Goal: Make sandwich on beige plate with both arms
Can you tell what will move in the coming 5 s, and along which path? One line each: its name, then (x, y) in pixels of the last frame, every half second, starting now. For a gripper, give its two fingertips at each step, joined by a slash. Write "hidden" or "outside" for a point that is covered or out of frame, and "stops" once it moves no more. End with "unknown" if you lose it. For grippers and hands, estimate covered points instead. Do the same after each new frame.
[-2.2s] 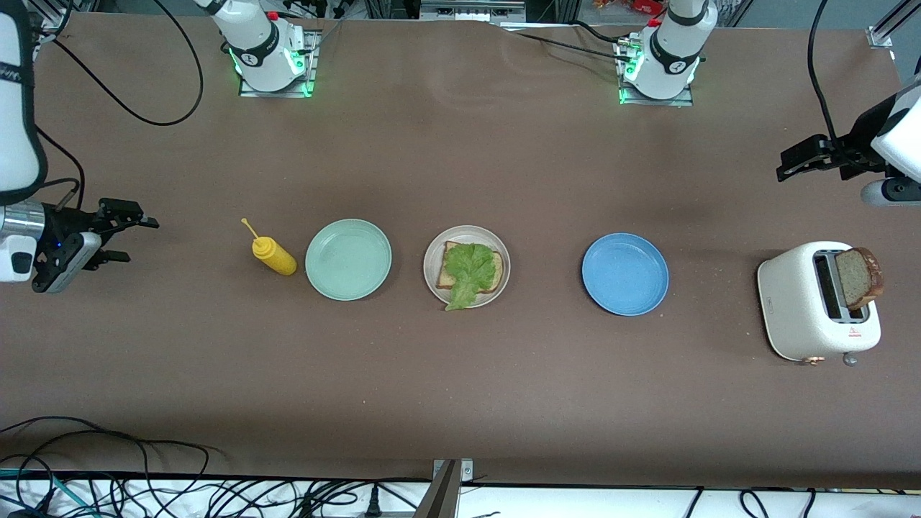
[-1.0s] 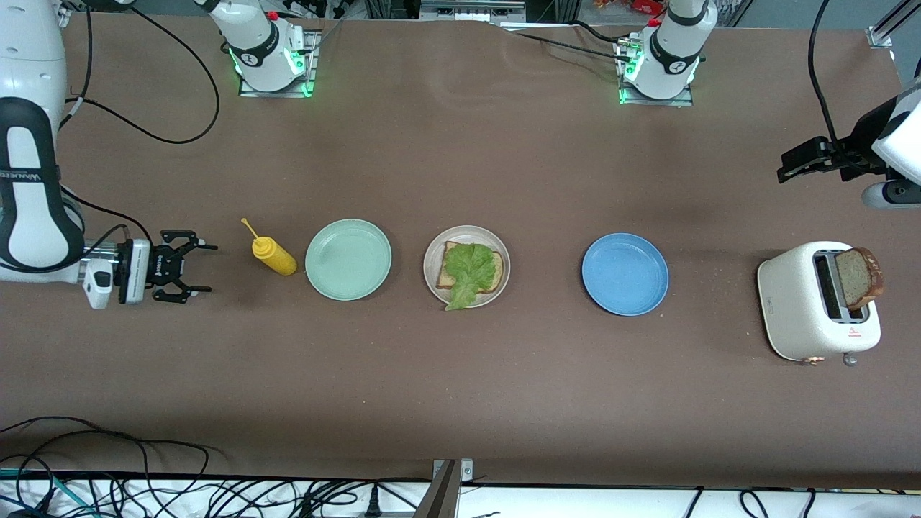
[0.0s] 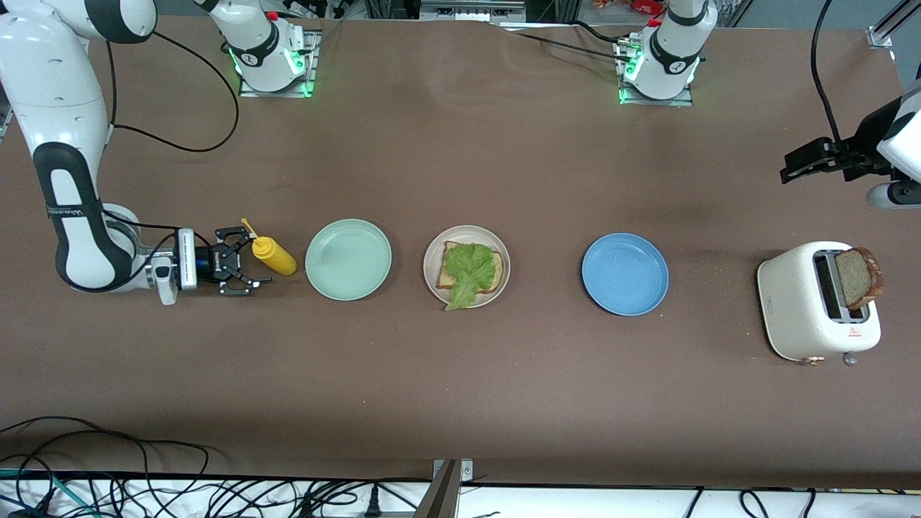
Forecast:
yellow mustard bottle: (272, 255) (272, 255) (273, 259) (266, 264) (299, 268) (333, 273) (344, 266) (349, 255) (371, 251) (371, 253) (347, 256)
robot's right gripper: (271, 276)/(268, 239) (283, 268)/(280, 240) (284, 266)/(283, 255) (275, 265)/(275, 263) (294, 278)/(294, 276) (328, 277)/(329, 276) (347, 267)/(348, 266) (363, 263)/(363, 261) (372, 262)/(372, 261) (380, 259)/(380, 258) (357, 266)/(358, 264)

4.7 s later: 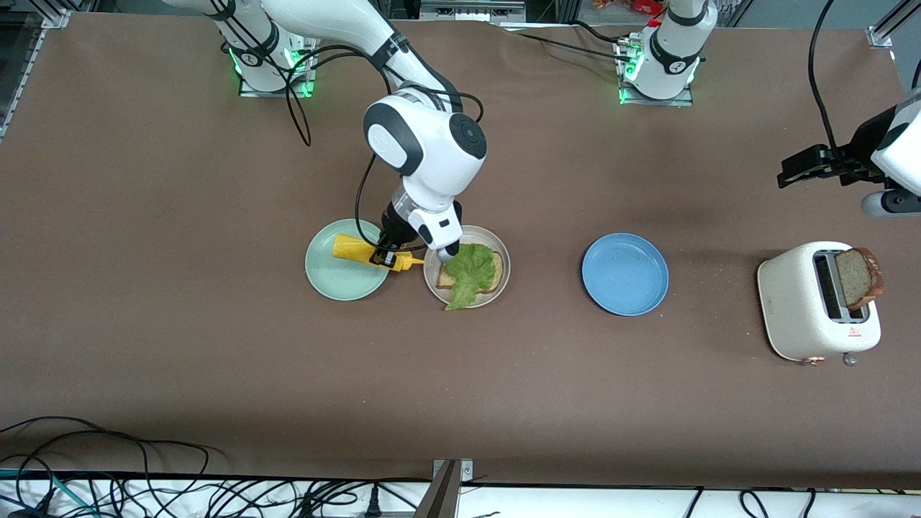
yellow mustard bottle: (370, 253) (337, 258) (298, 277) (284, 285) (273, 287) (269, 274) (265, 262) (265, 254) (272, 252) (278, 251) (279, 250)
robot's right gripper: (374, 261)/(374, 260) (344, 267)/(345, 266) (292, 278)/(293, 277) (287, 280)/(288, 279) (271, 285)/(272, 283) (274, 274)/(275, 273) (267, 259)/(267, 257) (282, 254)/(282, 253) (289, 252)/(289, 250) (288, 258)/(285, 241) (261, 267)/(257, 230)

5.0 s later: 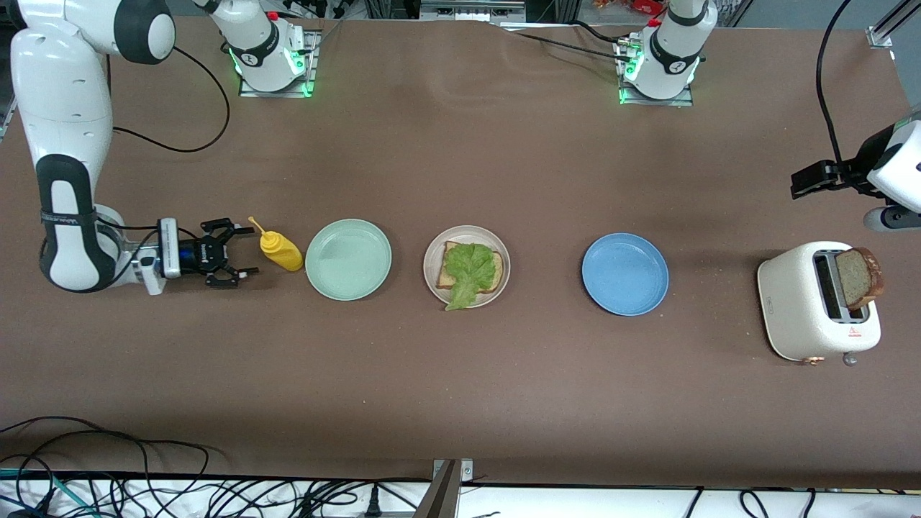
brown-crusted bread slice: (856, 278) (856, 278) (856, 278) (856, 278) (856, 278) (856, 278) (867, 281) (881, 278) (849, 273) (745, 266) (644, 259)
robot's left gripper: (795, 193)/(855, 188) (831, 224)/(889, 219) (859, 260)/(913, 258) (849, 279)/(900, 278) (848, 281)/(880, 280) (860, 280)/(867, 280) (880, 283)/(885, 283) (899, 273)/(905, 273) (877, 268)/(883, 269) (785, 265)/(789, 267) (652, 259)/(654, 260)
robot's right gripper: (257, 266)/(253, 230) (210, 276)/(203, 237) (169, 272)/(165, 229) (142, 265)/(147, 222) (101, 244)/(130, 205) (77, 222)/(126, 202) (66, 200)/(122, 189) (44, 205)/(100, 199) (42, 194)/(98, 191) (26, 198)/(85, 194) (34, 190)/(92, 187)

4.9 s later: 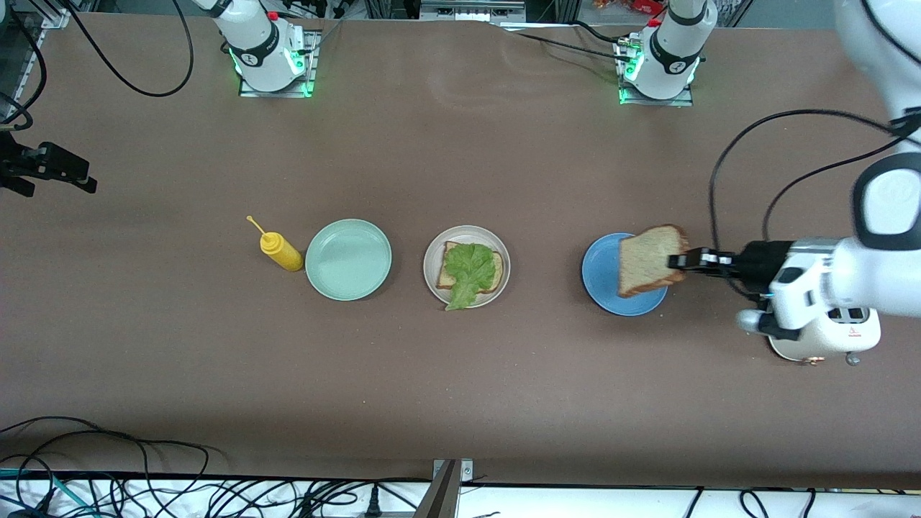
brown-crusted bread slice: (652, 259) (584, 261) (516, 263) (493, 264) (478, 265) (473, 267) (472, 271) (471, 274) stops
robot's left gripper: (665, 260)/(668, 261) (593, 259)/(595, 260) (530, 267)/(532, 268) (500, 265)/(502, 266) (484, 268)/(486, 269) (484, 271)/(486, 271) (482, 274)/(484, 274) (484, 281)/(492, 280) (500, 295)/(522, 291) (534, 306)/(562, 306) (603, 296)/(641, 299)

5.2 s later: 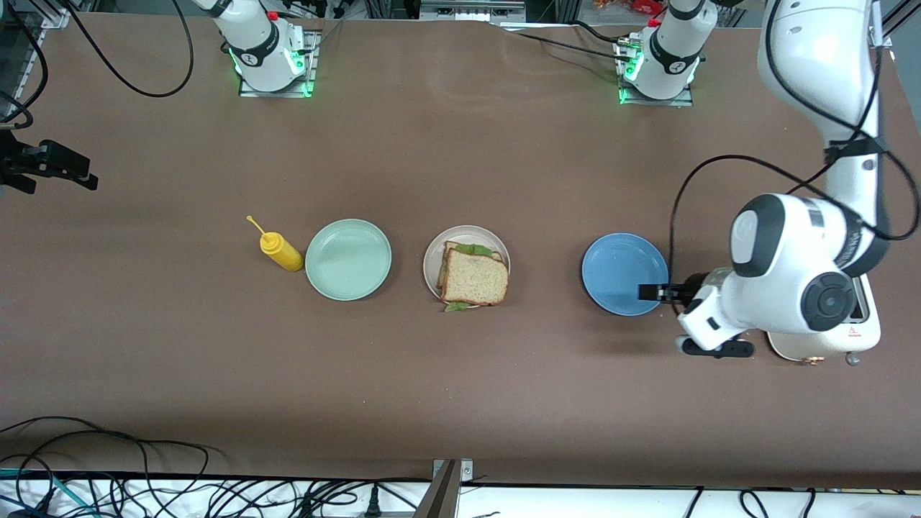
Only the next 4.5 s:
robot's left gripper: (644, 291)/(686, 294) (710, 274)/(760, 276) (728, 250)/(781, 251) (766, 229)/(822, 228) (787, 185)/(846, 183) (782, 162)/(841, 161) (783, 150)/(844, 151) stops

